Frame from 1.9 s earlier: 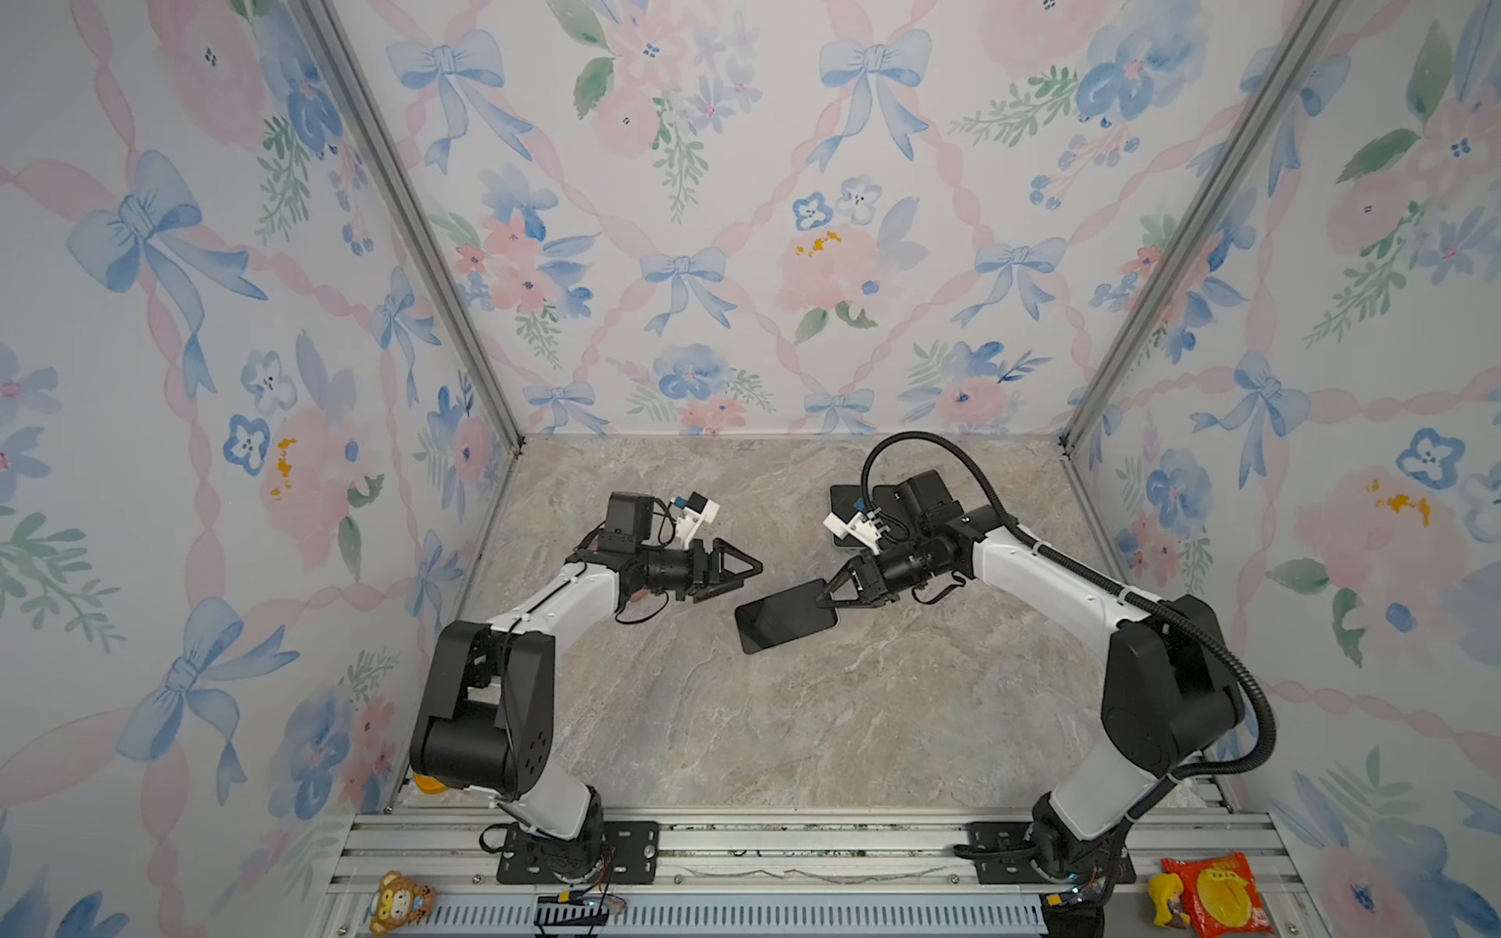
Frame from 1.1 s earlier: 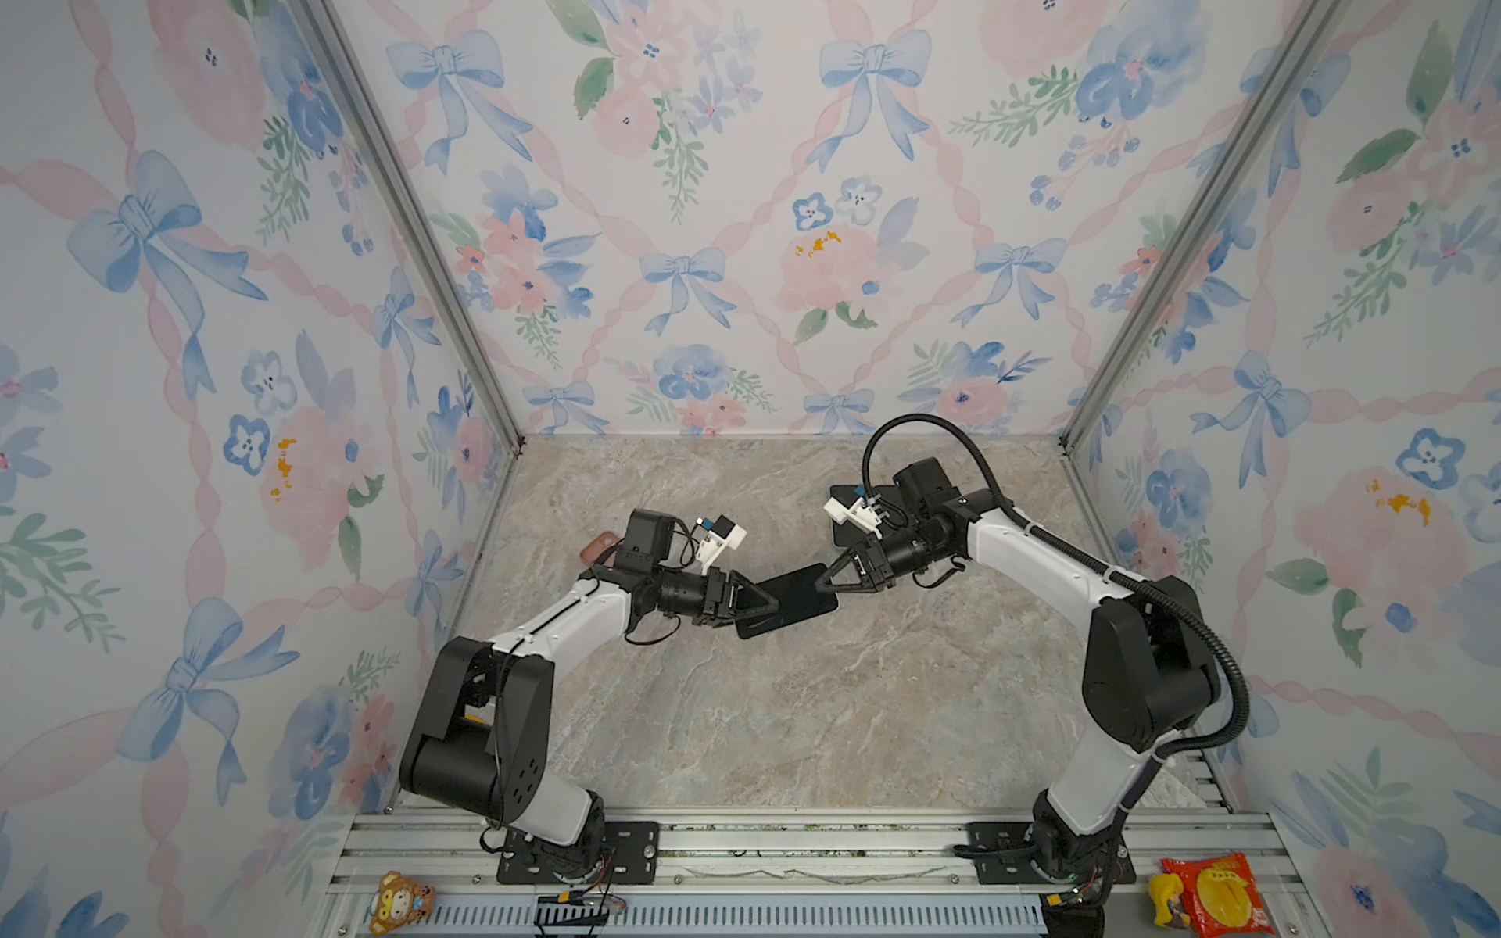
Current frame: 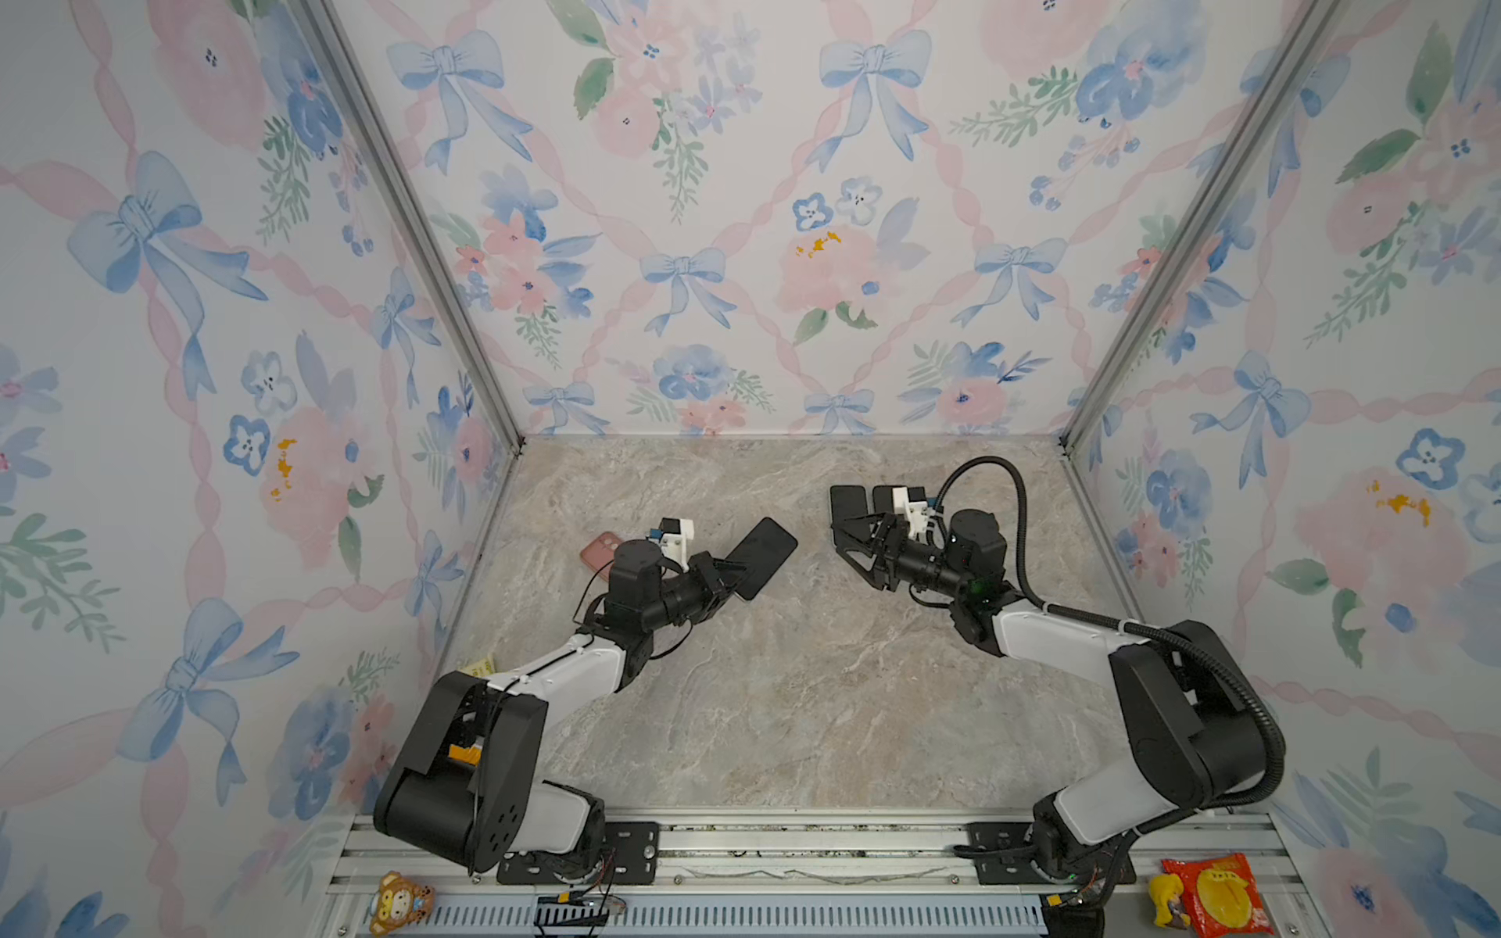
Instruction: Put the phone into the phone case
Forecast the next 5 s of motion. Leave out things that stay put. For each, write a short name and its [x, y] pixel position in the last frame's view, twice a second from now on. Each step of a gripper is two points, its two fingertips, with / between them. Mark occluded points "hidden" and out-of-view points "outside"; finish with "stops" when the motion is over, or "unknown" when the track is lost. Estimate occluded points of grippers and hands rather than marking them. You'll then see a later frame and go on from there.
black phone: [758, 558] [765, 537] [772, 532] [781, 563] [772, 564] [774, 569] [790, 582] [814, 609] [837, 635] [821, 633] [803, 623]
pink phone case: [619, 563] [619, 563] [619, 563] [624, 567] [624, 567] [635, 572] [687, 599] [733, 638] [779, 677] [788, 685] [788, 685]
robot's left gripper: [751, 571]/[752, 569] [765, 550]/[766, 549] [772, 547]/[772, 545] [646, 522]/[672, 494] [596, 595]/[625, 575] [612, 587]/[619, 583] [679, 622]/[680, 622] [755, 709]/[766, 706] [771, 685]/[793, 677] [762, 598]/[776, 593] [778, 606]/[785, 604]
robot's right gripper: [834, 523]/[838, 546] [794, 533]/[796, 556] [774, 523]/[774, 525] [781, 555]/[782, 557] [771, 555]/[772, 556] [771, 560]/[772, 562] [793, 572]/[794, 573] [831, 623]/[832, 623] [839, 627]/[840, 628] [816, 626]/[817, 627] [797, 614]/[798, 614]

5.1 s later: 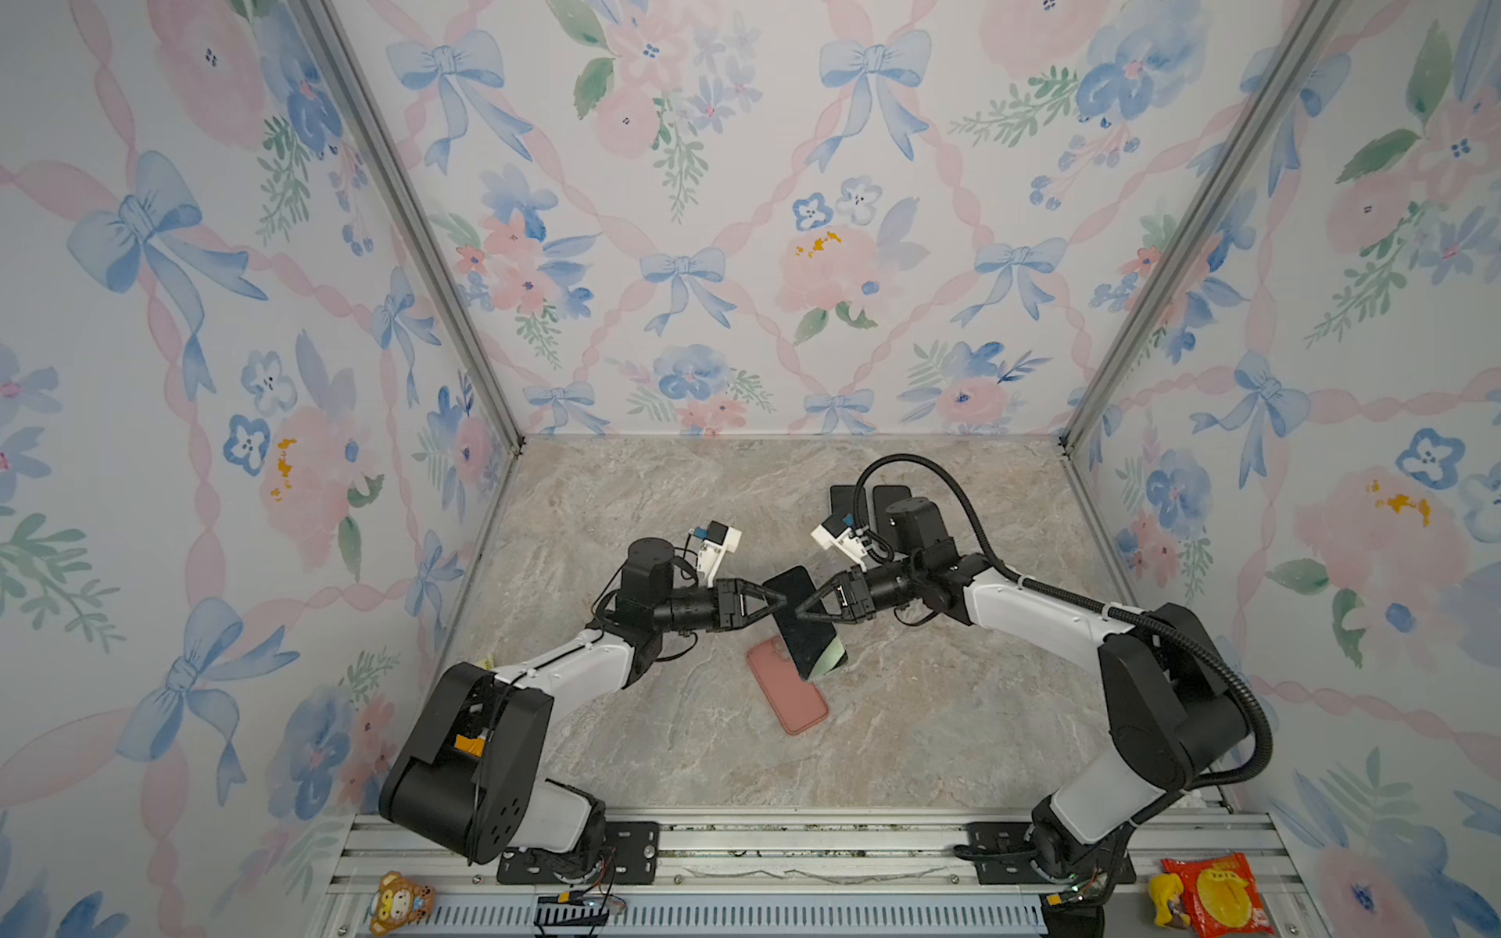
black phone: [800, 621] [801, 626] [795, 632] [795, 591] [802, 589] [821, 596] [866, 613] [873, 622] [867, 621] [852, 617] [823, 628]
pink phone case: [788, 685] [788, 685] [788, 685] [788, 685] [788, 685] [788, 685] [788, 685] [788, 685] [785, 675] [776, 652] [776, 653]
robot's left gripper: [777, 604]/[784, 602] [774, 595]/[775, 595] [765, 613]/[766, 612] [764, 580]/[764, 578] [771, 577]/[771, 575] [765, 580]/[777, 570] [764, 606]/[791, 612] [754, 632]/[781, 646] [758, 643]/[765, 646] [725, 654]/[734, 655] [697, 652]/[722, 639]
robot's right gripper: [796, 615]/[796, 615] [789, 616]/[790, 617] [824, 598]/[838, 611] [848, 604]/[861, 627] [833, 596]/[834, 603] [853, 603]/[853, 605] [902, 617]/[903, 619] [903, 622]/[904, 624] [900, 625]/[902, 627] [882, 610]/[883, 612] [834, 630]/[836, 632]

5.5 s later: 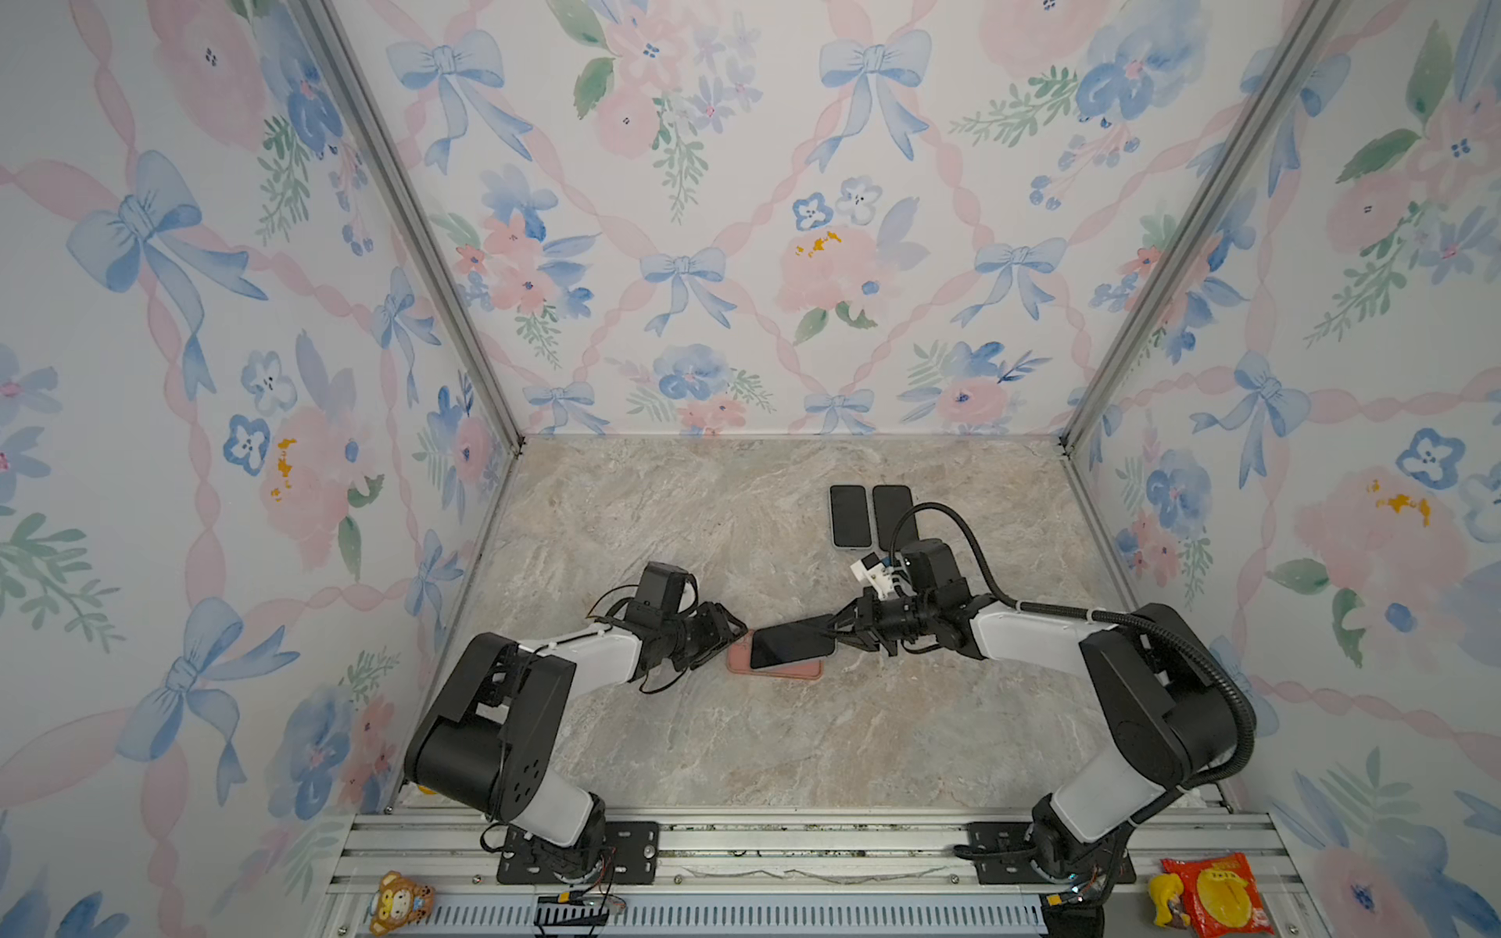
black phone: [793, 640] [785, 640] [775, 641] [771, 647] [780, 655] [798, 660] [812, 664] stops
pink phone case: [776, 654] [776, 654] [775, 654] [771, 653] [780, 658] [798, 662] [812, 667] stops
robot's left gripper: [725, 646]/[746, 631] [730, 647]/[749, 632] [729, 650]/[747, 636] [725, 656]/[743, 643] [729, 660]/[748, 647] [721, 664]/[742, 650] [714, 669]/[737, 655] [732, 668]/[757, 658] [752, 672]/[775, 664] [761, 668]/[777, 663] [771, 664]/[778, 663]
robot's right gripper: [820, 631]/[821, 633] [811, 632]/[813, 633] [801, 635]/[803, 636] [798, 641]/[801, 643] [797, 652]/[815, 658] [803, 656]/[839, 658] [810, 662]/[853, 661] [812, 664]/[865, 655] [840, 660]/[874, 654] [837, 666]/[867, 663] [841, 667]/[864, 666]

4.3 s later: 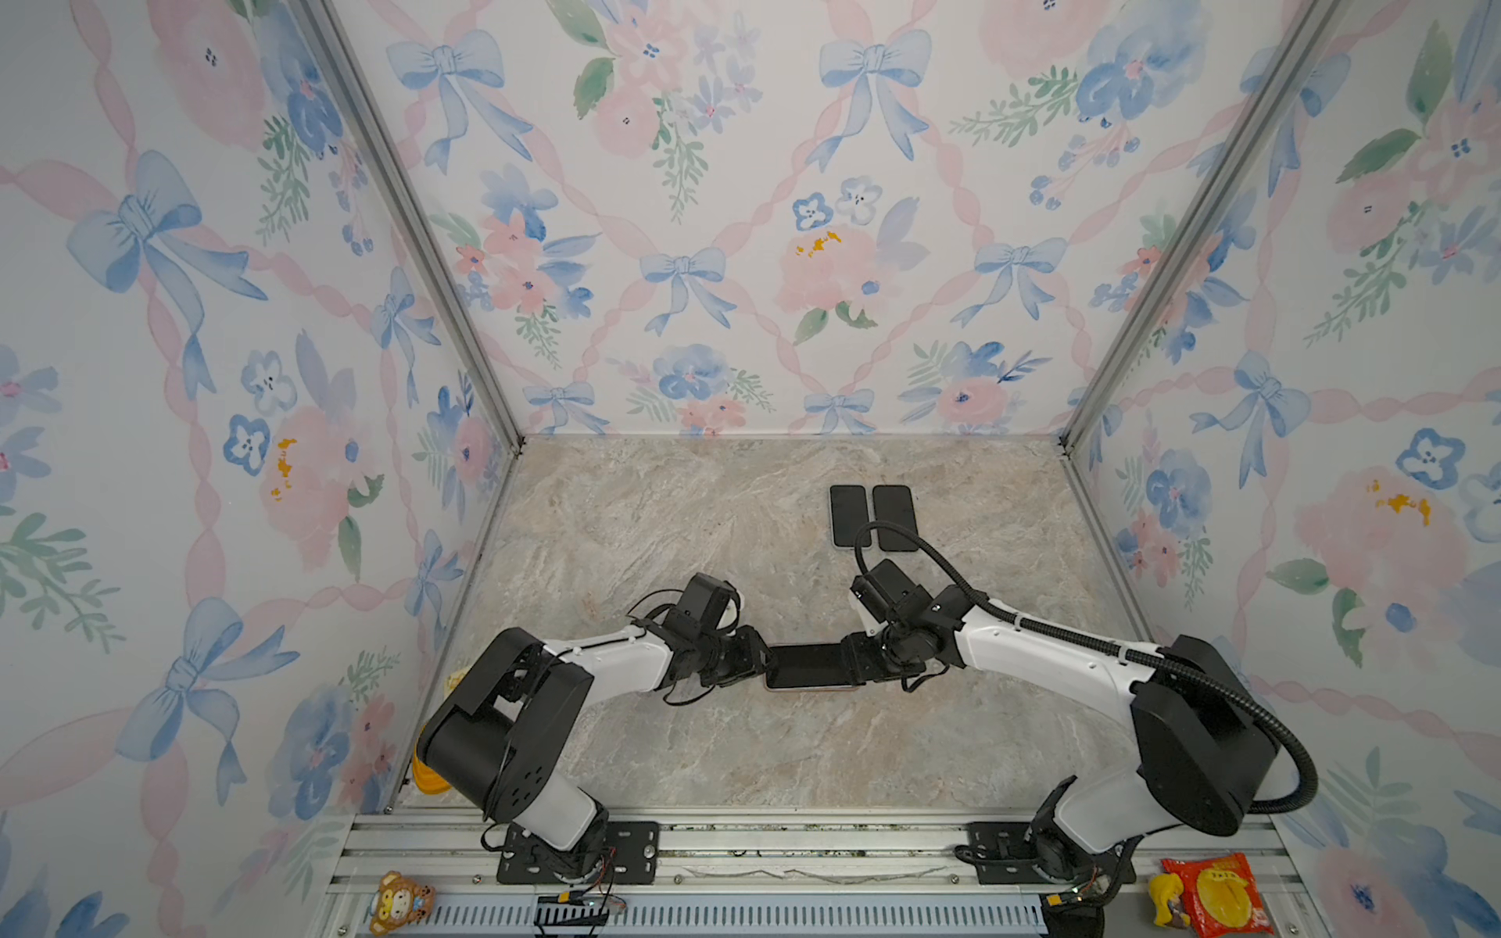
robot's left gripper: [759, 669]/[776, 663] [771, 665]/[780, 663] [769, 665]/[785, 663] [772, 671]/[789, 668] [773, 671]/[788, 668] [773, 671]/[787, 668] [773, 671]/[787, 667] [771, 668]/[785, 665] [750, 674]/[770, 670] [763, 707]/[790, 700] [790, 702]/[811, 694]
robot's right gripper: [842, 671]/[874, 666] [837, 669]/[864, 667] [852, 665]/[875, 665] [857, 674]/[869, 674] [857, 675]/[865, 676] [855, 676]/[862, 678] [856, 676]/[861, 677] [856, 676]/[858, 676] [841, 671]/[862, 671] [819, 642]/[850, 636] [820, 655]/[847, 650]

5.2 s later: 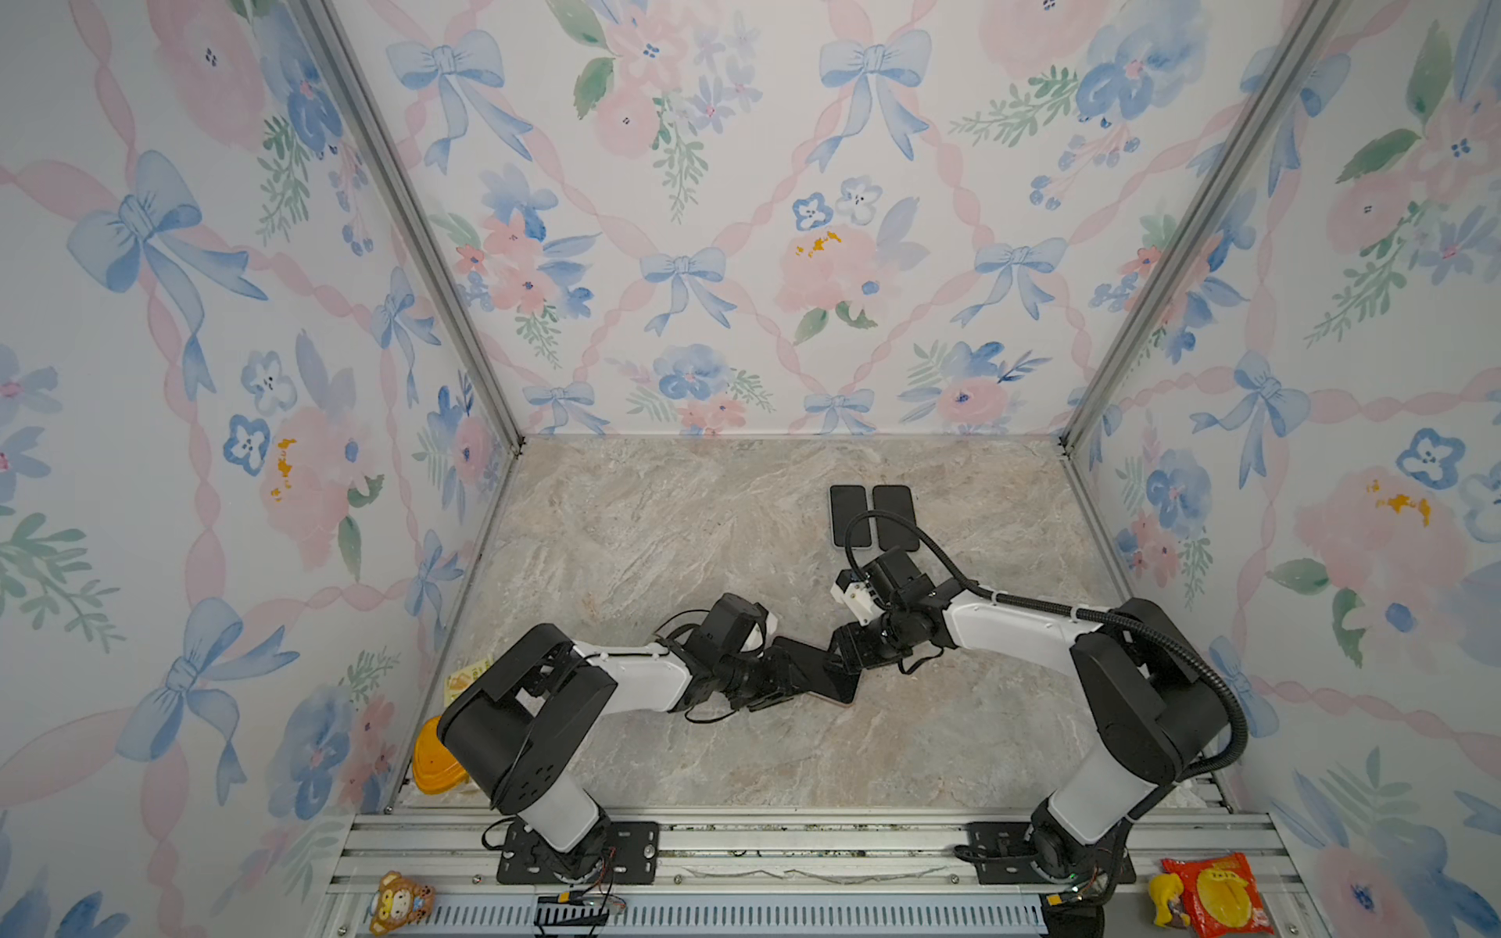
robot's left gripper: [792, 694]/[811, 686] [803, 652]/[819, 644] [796, 687]/[815, 679] stops
robot's right gripper: [826, 664]/[851, 658] [839, 676]/[856, 675] [852, 677]/[869, 680] [853, 687]/[861, 689] stops

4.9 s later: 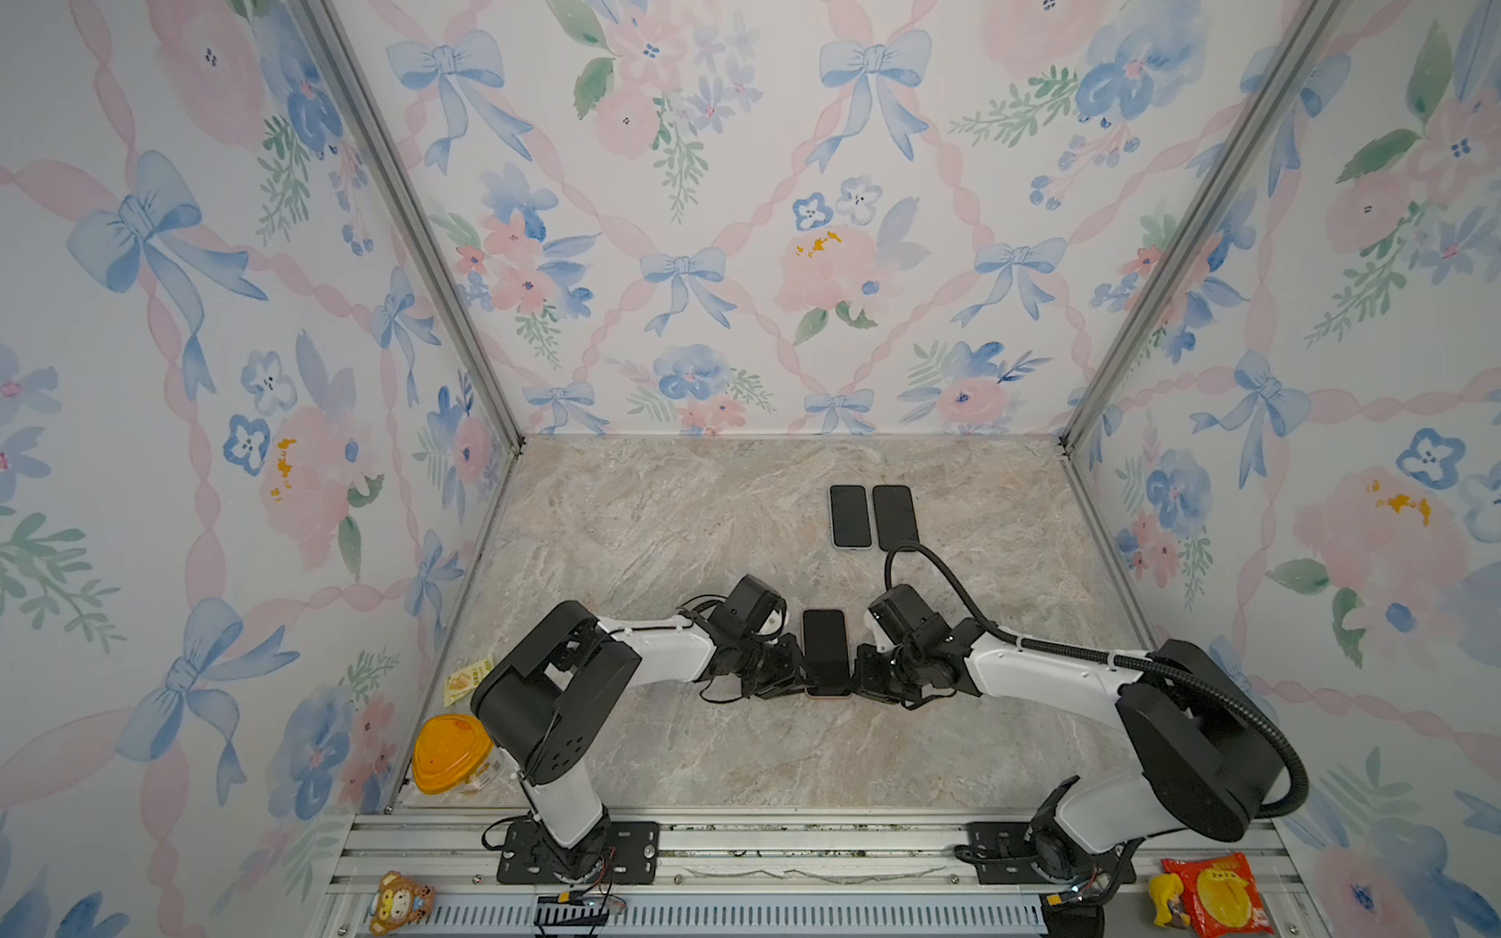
robot's left gripper: [805, 688]/[818, 683] [787, 625]/[802, 619] [797, 642]/[812, 637] [805, 647]/[818, 642] [803, 647]/[817, 643] [787, 643]/[813, 637] [808, 644]/[840, 642] [802, 646]/[835, 646] [808, 652]/[846, 652] [818, 658]/[860, 654] [816, 656]/[862, 652]
robot's right gripper: [849, 688]/[854, 689] [841, 623]/[858, 626] [837, 628]/[851, 631] [839, 629]/[846, 630] [838, 627]/[849, 630] [857, 583]/[887, 588] [866, 590]/[909, 594] [878, 591]/[921, 597] [883, 598]/[926, 607] stops

